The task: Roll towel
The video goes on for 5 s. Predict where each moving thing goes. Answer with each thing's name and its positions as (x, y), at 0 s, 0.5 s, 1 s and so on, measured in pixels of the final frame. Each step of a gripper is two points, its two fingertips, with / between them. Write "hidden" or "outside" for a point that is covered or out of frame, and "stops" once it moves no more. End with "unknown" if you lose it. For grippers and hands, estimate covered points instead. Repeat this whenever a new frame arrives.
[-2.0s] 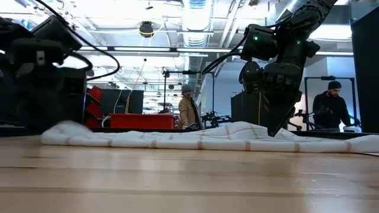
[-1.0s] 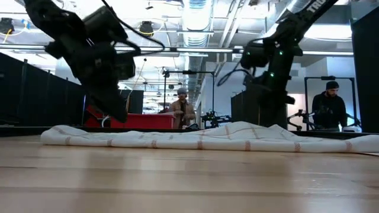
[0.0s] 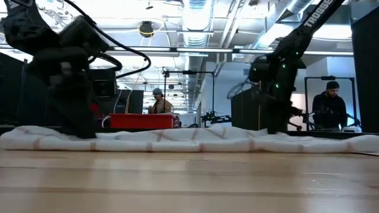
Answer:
white towel with red checks: (192, 141) (206, 141) (206, 141) (206, 141) (206, 141) (207, 141) (208, 141) (206, 142) (204, 140) (211, 132) (222, 134)
left gripper: (88, 140)/(96, 138) (107, 140)/(114, 138) (77, 121)/(87, 119) (60, 118)/(77, 117) (41, 127)/(63, 127) (52, 135)/(66, 134) (62, 142)/(69, 140) (51, 144)/(56, 142) (31, 142)/(37, 139) (61, 125)/(66, 122) (83, 128)/(88, 125)
right gripper: (274, 135)/(269, 134) (282, 134)/(277, 132) (309, 124)/(298, 124) (342, 121)/(323, 123) (337, 132)/(320, 129) (338, 141)/(322, 134) (338, 151)/(325, 139) (356, 152)/(346, 141) (378, 145)/(376, 137) (378, 127)/(377, 121) (353, 137)/(349, 133)

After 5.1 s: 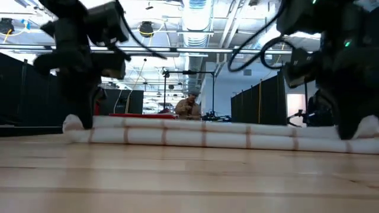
white towel with red checks: (224, 135) (234, 137) (244, 138) (249, 138) (249, 138) (249, 139) (249, 139) (250, 139) (252, 139) (246, 139) (241, 139)
left gripper: (87, 130)/(91, 127) (96, 130)/(100, 128) (106, 127)/(110, 125) (115, 115)/(121, 114) (116, 109)/(124, 109) (110, 116)/(125, 115) (122, 128)/(131, 126) (130, 127)/(135, 125) (134, 128)/(137, 126) (129, 128)/(135, 125) (125, 128)/(133, 124)
right gripper: (346, 140)/(342, 136) (350, 142)/(344, 138) (355, 140)/(348, 137) (358, 125)/(351, 123) (359, 114)/(345, 120) (359, 138)/(347, 134) (359, 137)/(346, 134) (359, 137)/(346, 134) (359, 137)/(347, 134) (349, 141)/(337, 137) (339, 145)/(327, 140)

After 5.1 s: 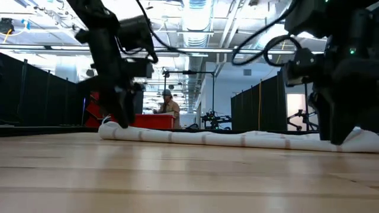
white towel with red checks: (240, 139) (238, 139) (237, 139) (237, 139) (237, 139) (237, 140) (238, 140) (240, 132) (247, 125) (255, 134) (262, 134)
left gripper: (124, 128)/(132, 124) (116, 133)/(123, 128) (119, 115)/(129, 111) (114, 119)/(126, 116) (112, 133)/(123, 128) (117, 143)/(126, 135) (124, 143)/(130, 137) (124, 129)/(128, 126) (130, 113)/(133, 111) (146, 128)/(150, 126) (148, 114)/(153, 112)
right gripper: (337, 146)/(325, 140) (348, 147)/(330, 141) (340, 109)/(322, 112) (347, 132)/(328, 127) (353, 153)/(333, 142) (350, 154)/(332, 142) (343, 153)/(331, 143) (353, 138)/(350, 133) (370, 124)/(367, 121) (356, 139)/(352, 136) (367, 137)/(361, 134)

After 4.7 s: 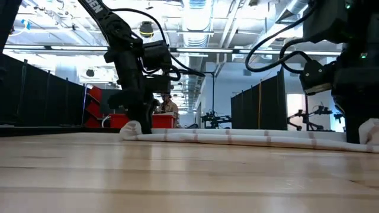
white towel with red checks: (256, 138) (266, 132) (266, 133) (268, 135) (258, 137) (261, 139) stops
left gripper: (146, 135)/(150, 134) (150, 100)/(154, 98) (162, 85)/(168, 85) (163, 135)/(171, 133) (152, 136)/(157, 134) (130, 127)/(136, 124) (136, 98)/(145, 95) (133, 102)/(143, 99) (135, 138)/(147, 133) (119, 135)/(133, 131) (137, 140)/(145, 135)
right gripper: (355, 145)/(350, 142) (374, 131)/(369, 128) (329, 104)/(325, 101) (371, 138)/(359, 127) (363, 144)/(346, 131) (378, 136)/(378, 127) (378, 109)/(371, 108) (378, 112)/(367, 109) (378, 151)/(378, 142) stops

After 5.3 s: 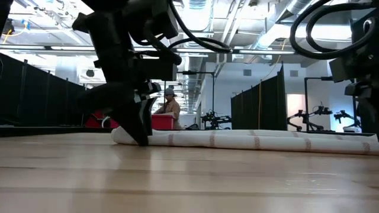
white towel with red checks: (262, 140) (258, 133) (266, 117) (272, 126) (273, 118) (274, 129) (276, 130) (277, 130) (277, 130) (276, 131) (272, 132)
left gripper: (143, 146)/(149, 138) (134, 119)/(138, 117) (160, 95)/(164, 92) (169, 117)/(173, 114) (170, 106)/(173, 104) (171, 122)/(175, 120) (151, 134)/(154, 132) (151, 115)/(154, 113) (159, 97)/(163, 97) (165, 91)/(171, 93) (164, 109)/(171, 109)
right gripper: (378, 151)/(378, 143) outside (378, 99)/(378, 96) (370, 127)/(365, 124) (344, 106)/(340, 103) (353, 126)/(349, 123) (375, 142)/(372, 138) (361, 127)/(352, 124) (332, 101)/(326, 98) (320, 91)/(315, 88) (326, 110)/(319, 107)

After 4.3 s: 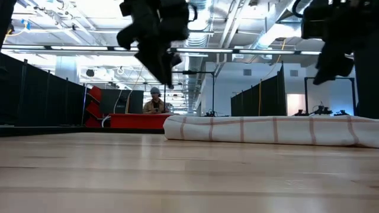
white towel with red checks: (277, 130) (273, 131) (269, 133) (250, 133) (213, 132) (208, 132) (208, 132) (208, 132) (208, 132) (210, 133) (217, 129)
left gripper: (165, 85)/(171, 88) (165, 103)/(171, 104) (164, 121)/(170, 120) (149, 111)/(160, 111) (119, 69)/(138, 72) (114, 91)/(123, 89) (124, 108)/(128, 106) (124, 117)/(129, 115) (118, 126)/(123, 124) (113, 138)/(119, 129) (119, 124)/(123, 119)
right gripper: (317, 85)/(314, 82) (324, 104)/(317, 101) (331, 122)/(321, 119) (326, 122)/(314, 121) (307, 100)/(294, 104) (316, 104)/(299, 105) (320, 112)/(302, 112) (318, 123)/(301, 119) (319, 135)/(301, 126) (320, 138)/(304, 128) (321, 131)/(316, 122)

